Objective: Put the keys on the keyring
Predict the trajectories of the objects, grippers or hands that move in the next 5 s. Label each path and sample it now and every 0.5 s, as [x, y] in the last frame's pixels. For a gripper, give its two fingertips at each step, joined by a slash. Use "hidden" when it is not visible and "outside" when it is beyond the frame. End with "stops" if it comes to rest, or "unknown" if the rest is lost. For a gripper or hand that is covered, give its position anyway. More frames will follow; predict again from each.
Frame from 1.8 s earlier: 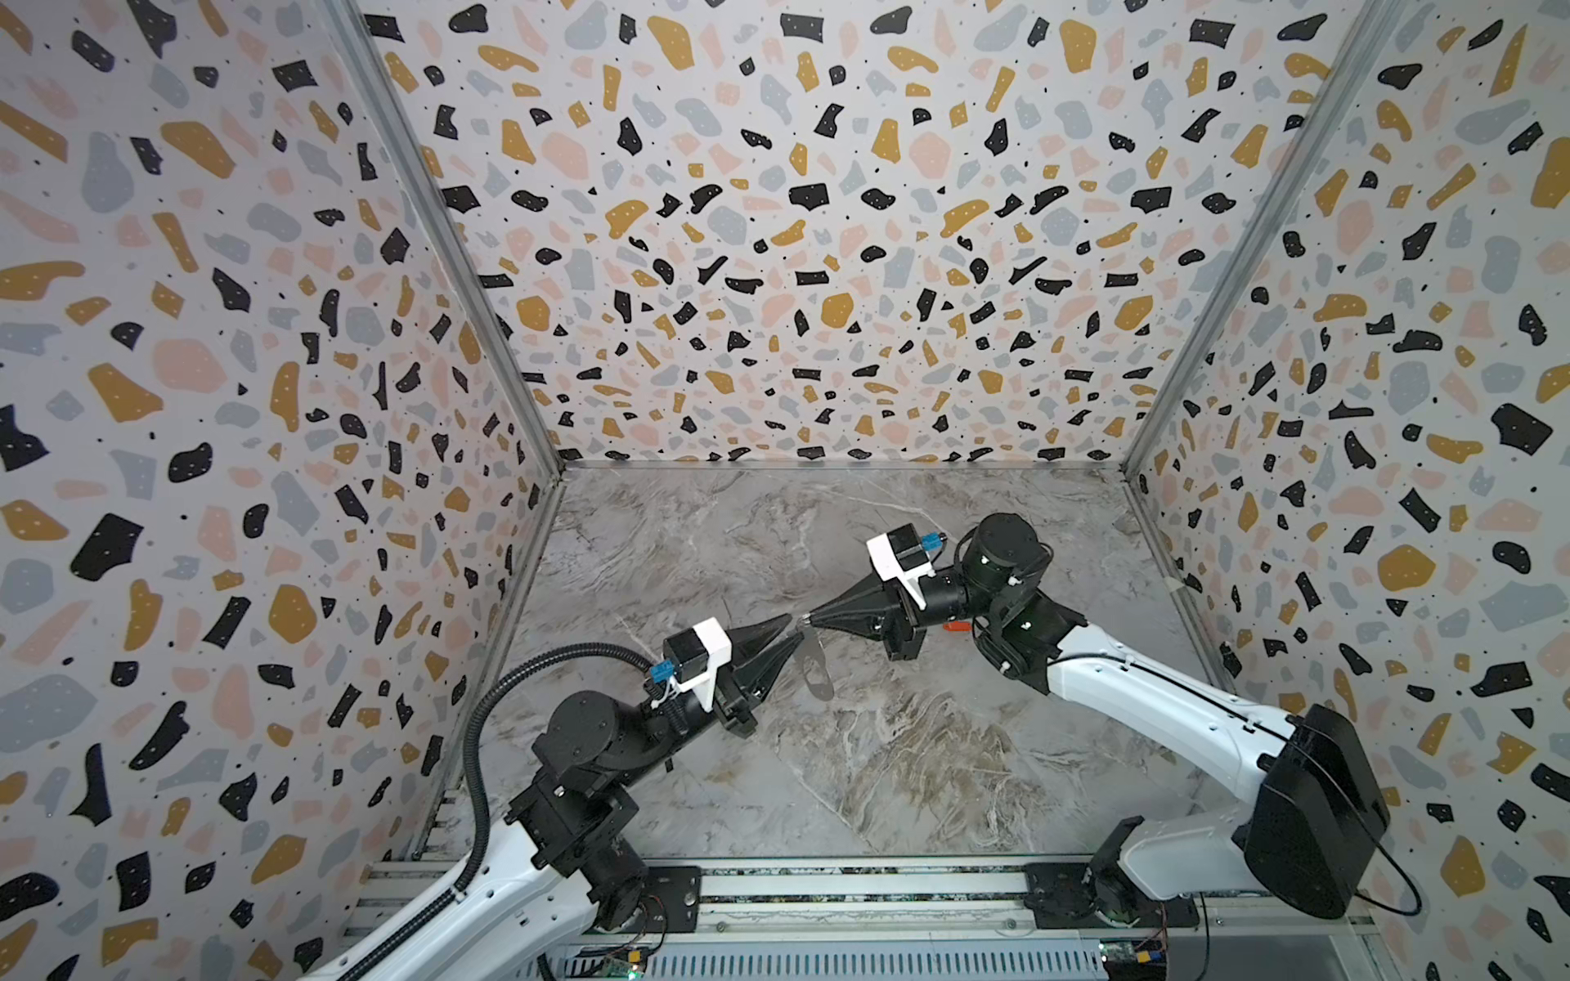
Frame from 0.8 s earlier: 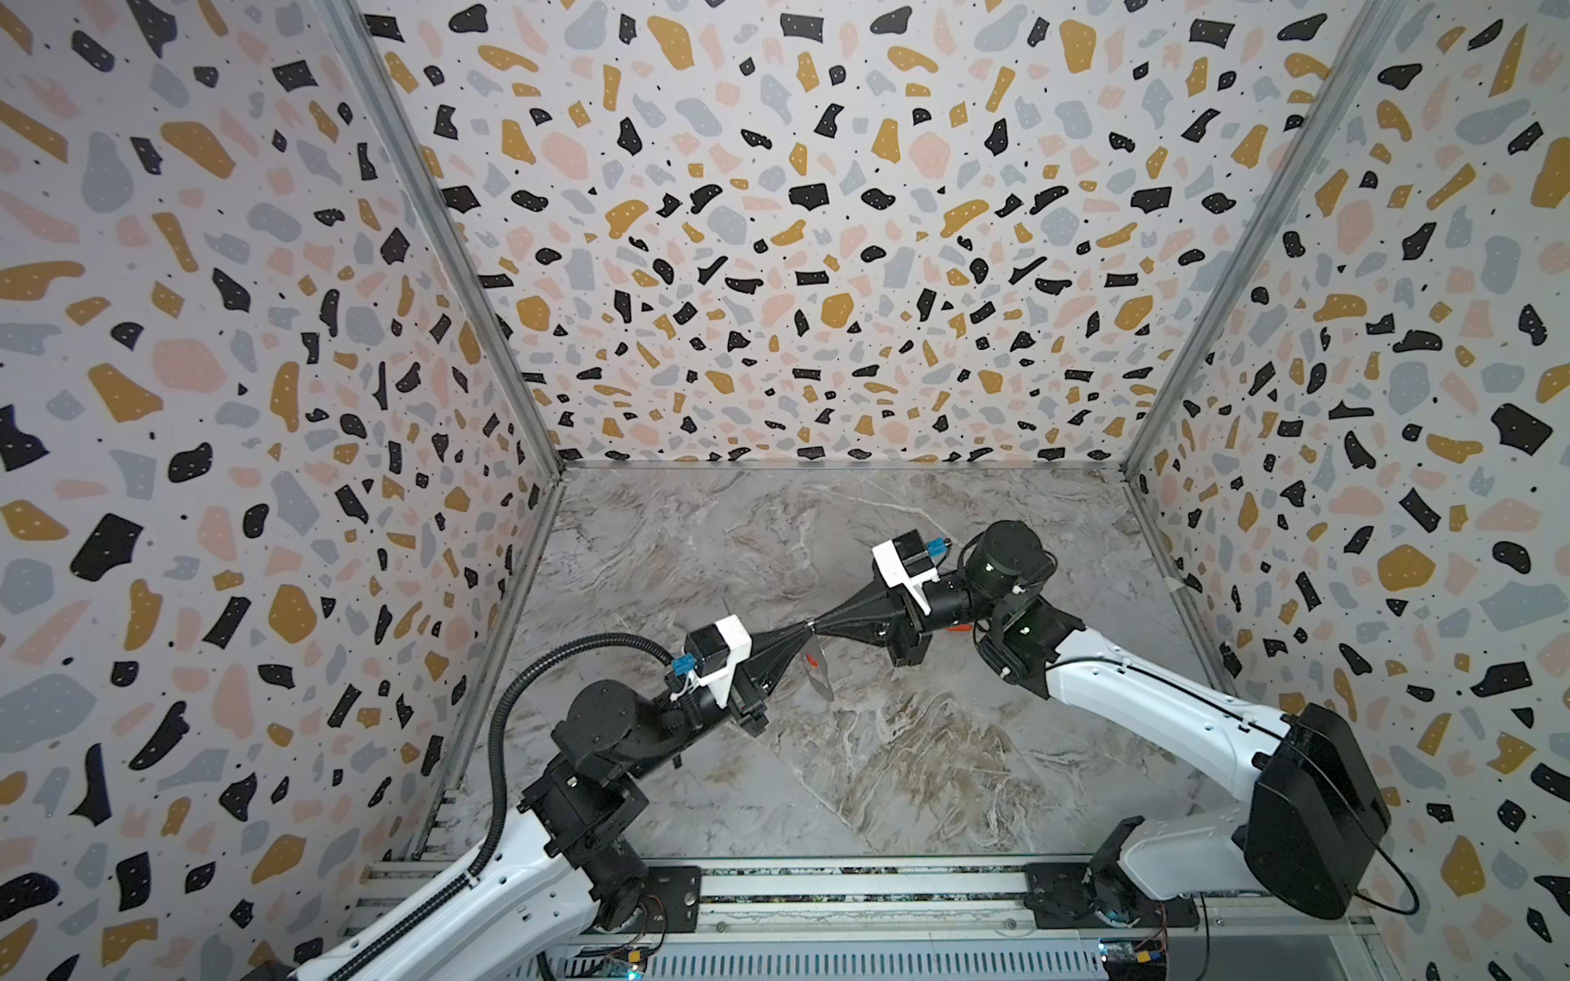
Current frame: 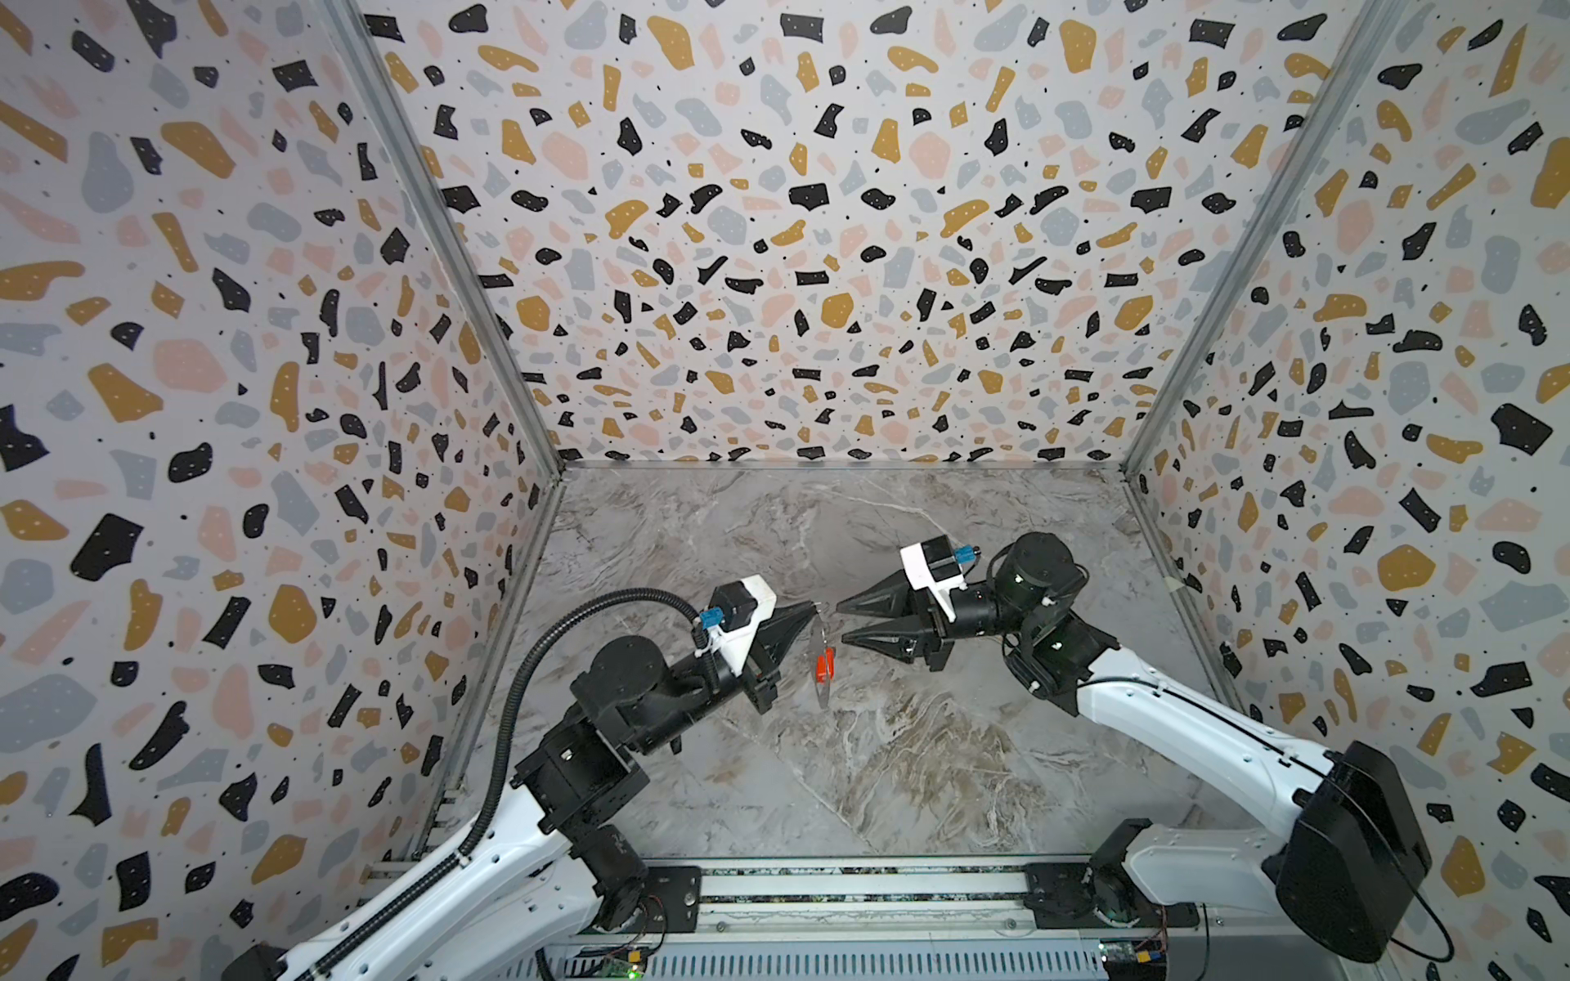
metal keyring with flat tag: [824, 662] [839, 650] [846, 662] [854, 672] [857, 673] [862, 672] [862, 675] [859, 683] [849, 690] stops
robot's left gripper: [812, 607]/[813, 608] [827, 603]/[828, 603] [836, 623]/[836, 624] [845, 641]/[845, 641] [850, 649]/[851, 649] [854, 655]/[854, 656] [853, 655]/[853, 655] [853, 656]/[853, 657] [837, 652]/[837, 653] [832, 640]/[835, 647] [844, 657]/[850, 673]
robot's right gripper: [843, 633]/[838, 607] [858, 624]/[859, 593] [851, 632]/[853, 609] [853, 646]/[853, 631] [854, 649]/[854, 638] [863, 635]/[863, 623] [862, 649]/[862, 640] [855, 659]/[855, 656] stops

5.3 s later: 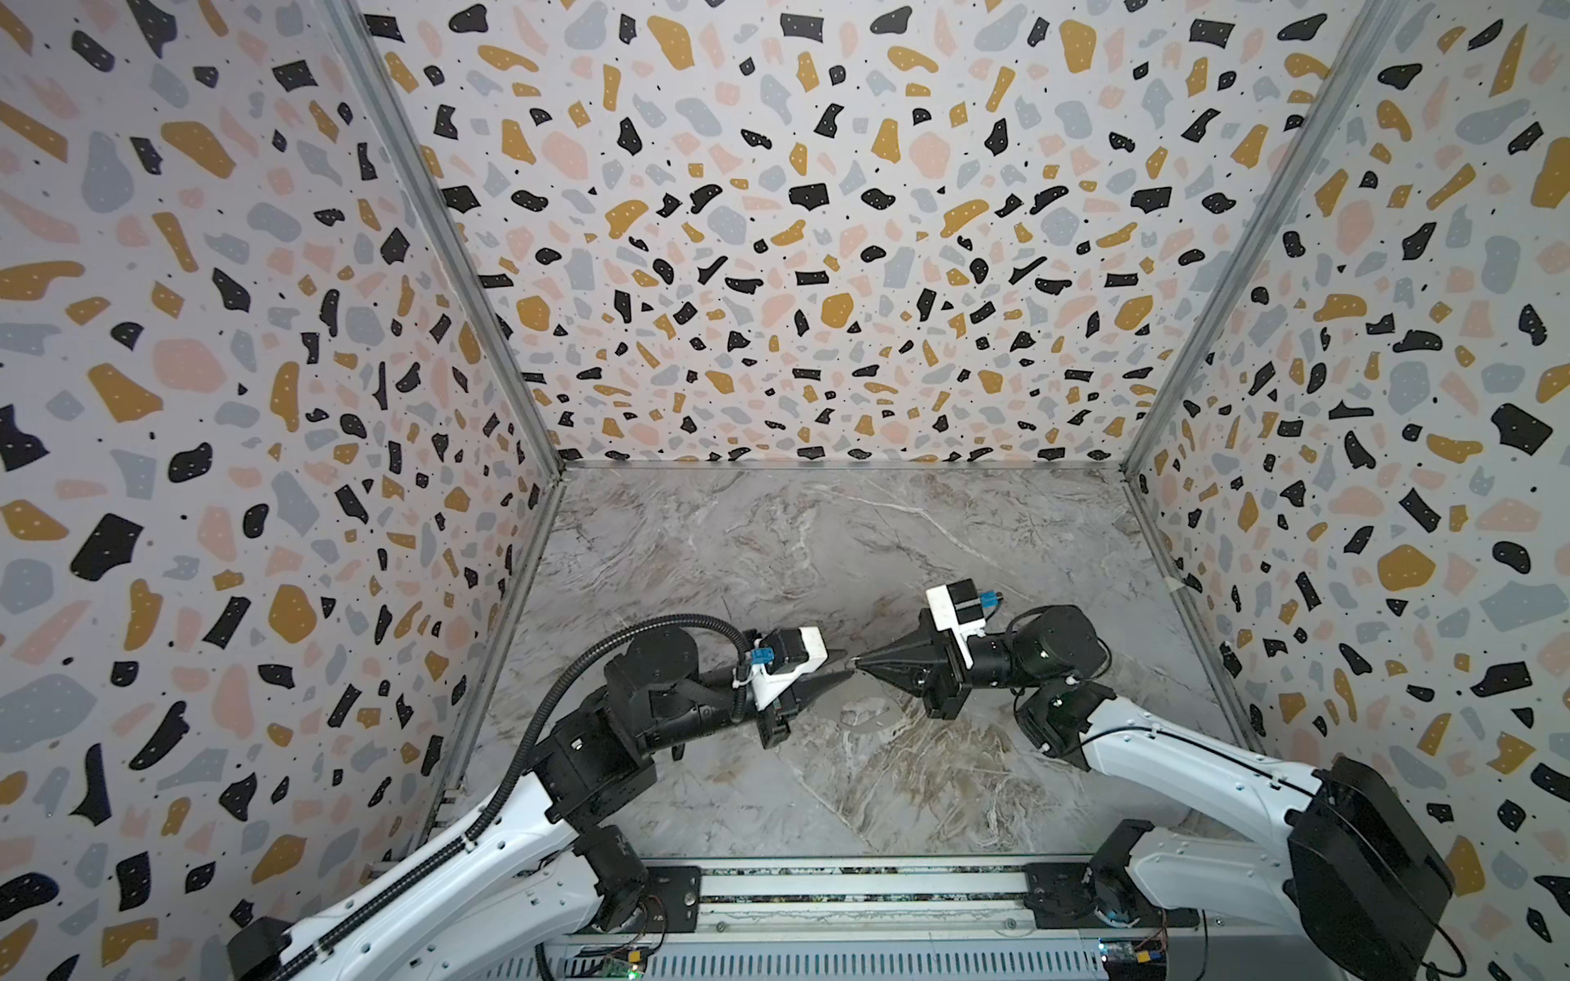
metal keyring with flat tag: [844, 689] [851, 694] [859, 692] [861, 689] [863, 682] [866, 684] [866, 676] [866, 655] [856, 644] stops
robot's left gripper: [846, 658]/[851, 673] [852, 667]/[853, 671] [853, 663]/[853, 663] [853, 660]/[853, 660] [855, 653]/[856, 653] [855, 651]/[855, 652] [855, 649]/[856, 649] [843, 627]/[843, 627] stops
robot's right gripper: [857, 661]/[857, 661] [858, 662]/[858, 662] [859, 657]/[859, 657] [859, 655]/[859, 655] [859, 646]/[859, 646] [862, 647]/[862, 647] [865, 647]/[864, 630] [887, 622]/[891, 600] [926, 587]/[940, 574] [939, 607]/[957, 602] [970, 632]/[990, 631]

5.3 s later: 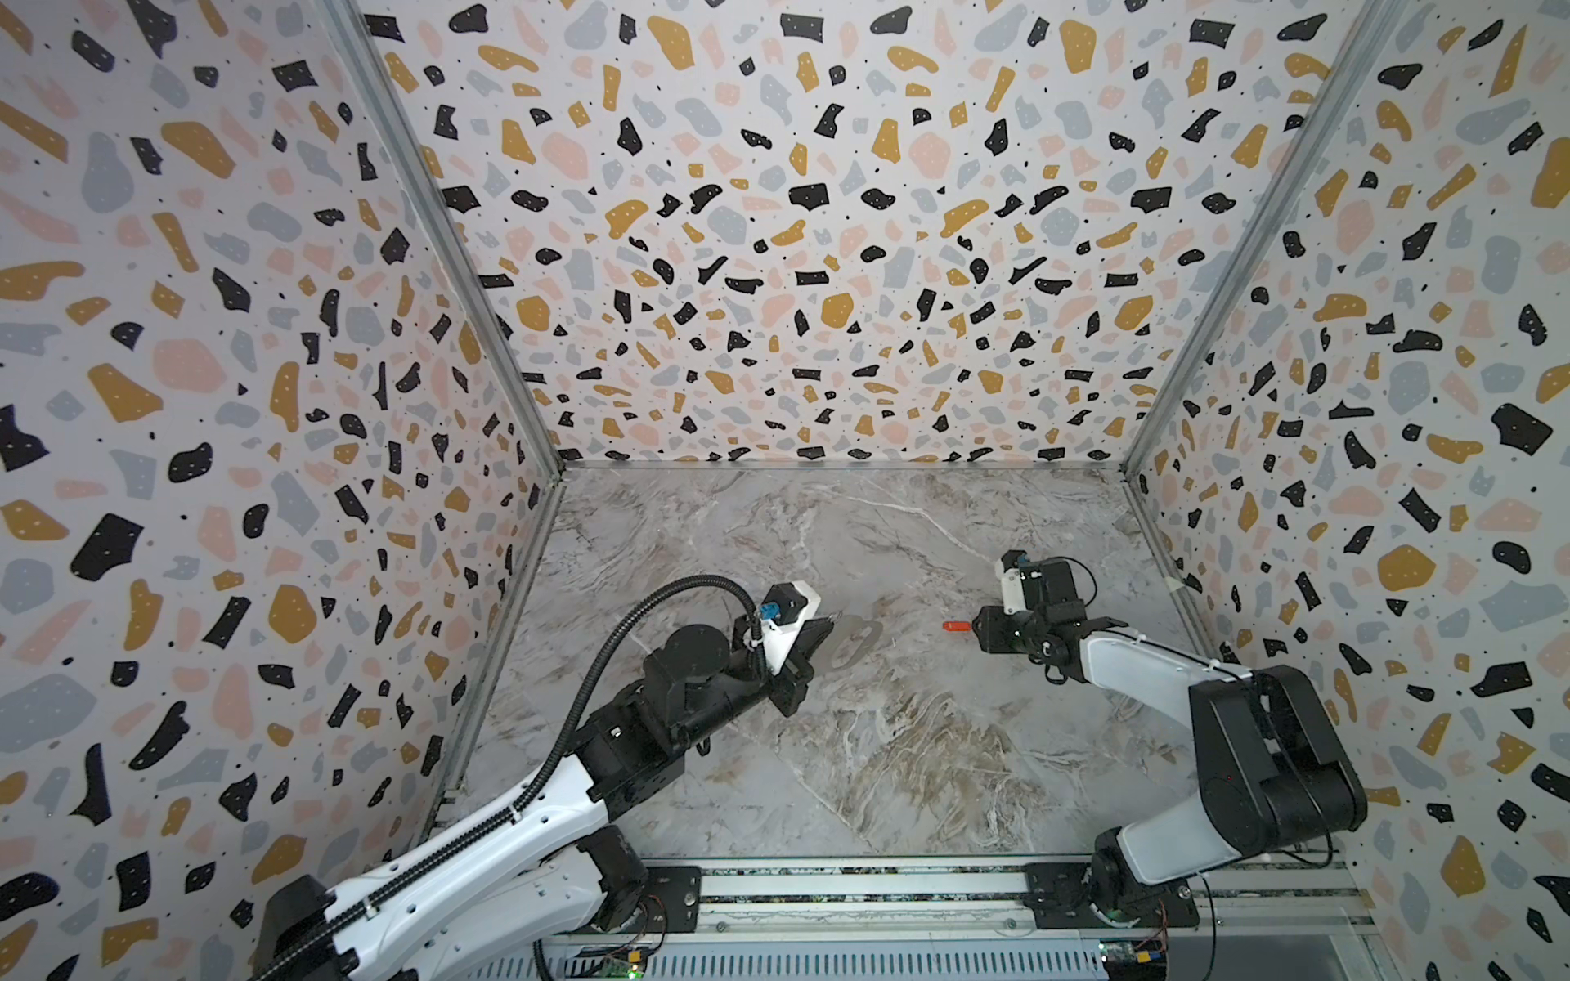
robot's right gripper: [975, 625]/[999, 626] [964, 629]/[986, 629] [957, 630]/[979, 630] [950, 615]/[971, 615] [933, 590]/[953, 588] [902, 579]/[922, 574] [915, 603]/[937, 597] [960, 604]/[983, 599] [933, 607]/[950, 600] [946, 597]/[962, 592] [948, 595]/[960, 591]

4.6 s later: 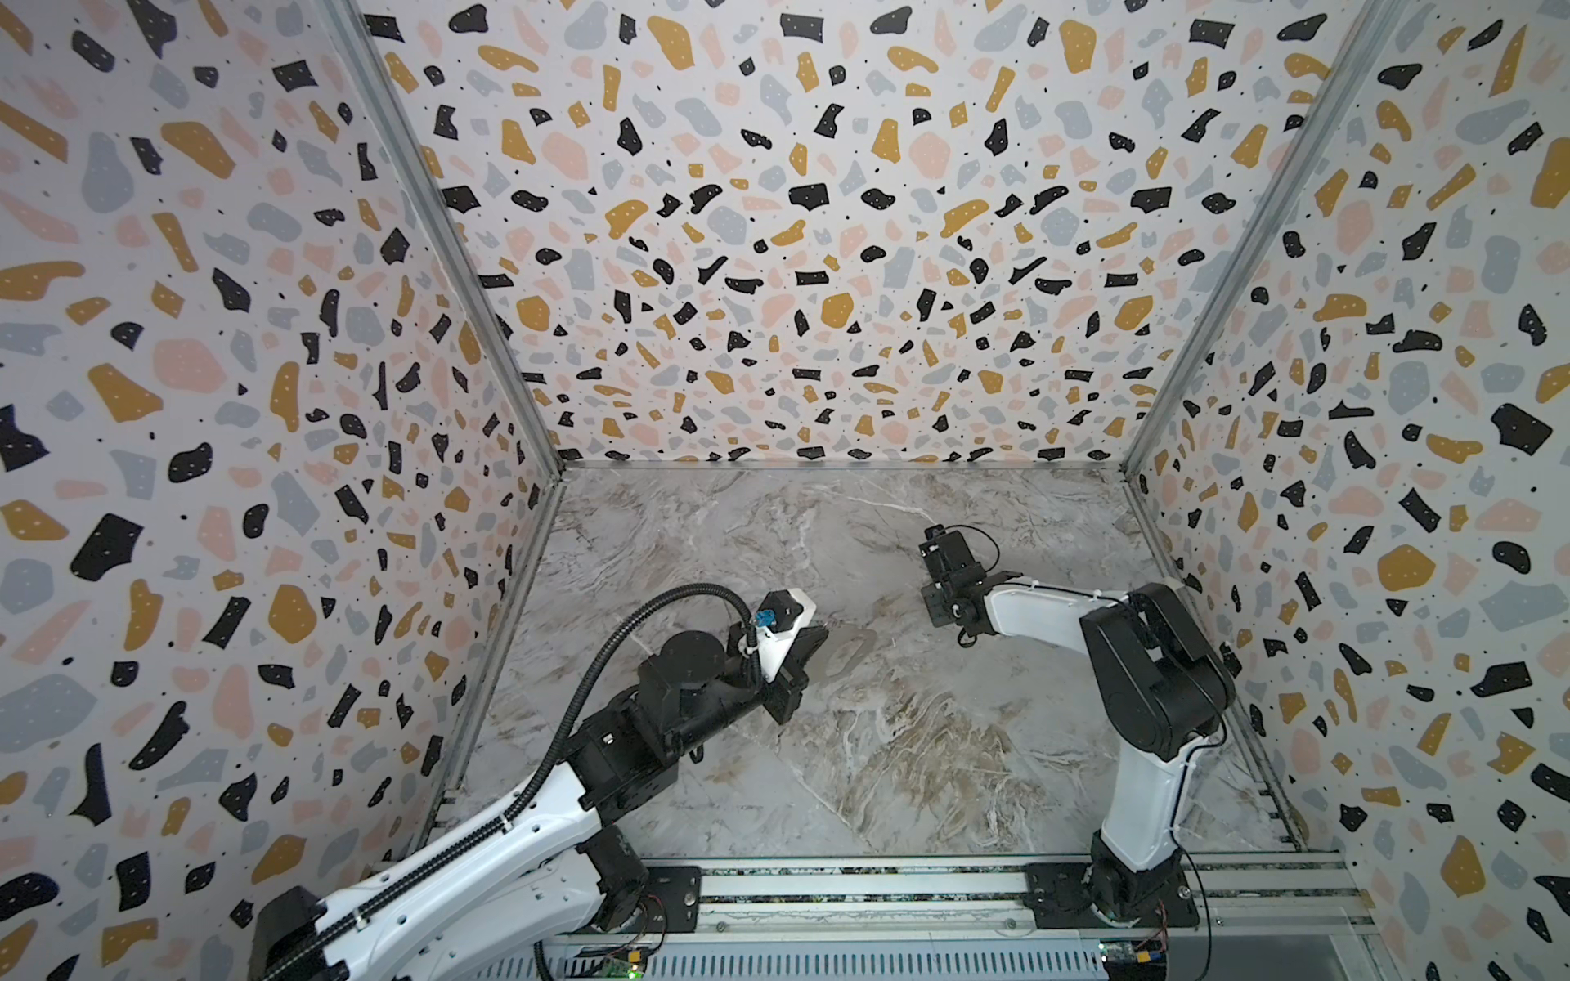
metal keyring with flat tag: [844, 647] [841, 647] [841, 647] [842, 648] [846, 649] [851, 652] [858, 657] [866, 663] stops
red-headed key: hidden hidden hidden hidden hidden [921, 583] [891, 610] [887, 629] [888, 639] stops
robot's left gripper: [824, 633]/[825, 633] [823, 633]/[823, 633] [823, 634]/[823, 634] [822, 635]/[823, 635] [822, 634]/[823, 635] [832, 635]/[832, 635] [839, 640]/[840, 640] [860, 642]/[860, 642] stops
robot's right gripper: [947, 595]/[962, 590] [949, 595]/[961, 591] [953, 595]/[960, 593] [957, 592]/[957, 592] [955, 569]/[955, 569] [915, 567]/[915, 567] [889, 602]/[889, 602] [888, 622]/[888, 622] [889, 633]/[889, 633] [882, 642]/[882, 642] [878, 646]/[878, 646]

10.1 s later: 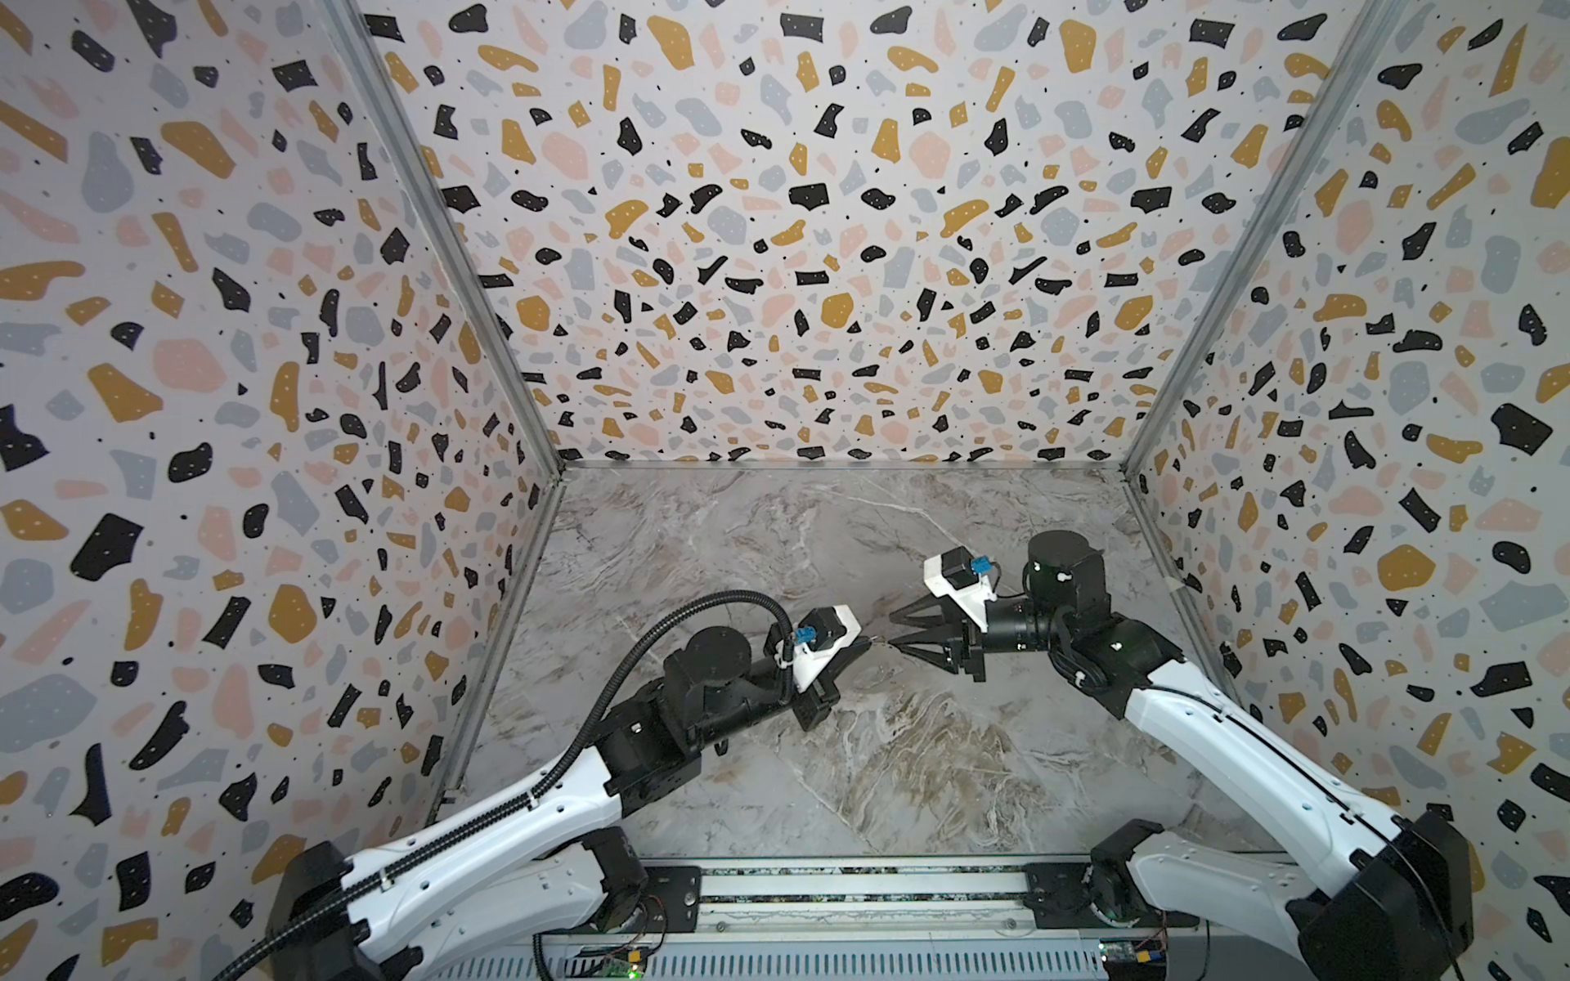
robot's left gripper: [866, 644]/[867, 644] [879, 648]/[879, 648] [885, 650]/[885, 650] [877, 644]/[877, 644] [881, 647]/[881, 648] [879, 639]/[879, 640] [835, 616]/[843, 627] [847, 630]/[854, 646] [870, 631]/[874, 644] stops
robot's right gripper: [889, 645]/[890, 621] [892, 651]/[893, 626] [906, 636]/[909, 615] [894, 649]/[897, 630] [889, 647]/[890, 642] [886, 641]/[886, 641] [865, 635]/[865, 635] [869, 642]/[869, 641] stops

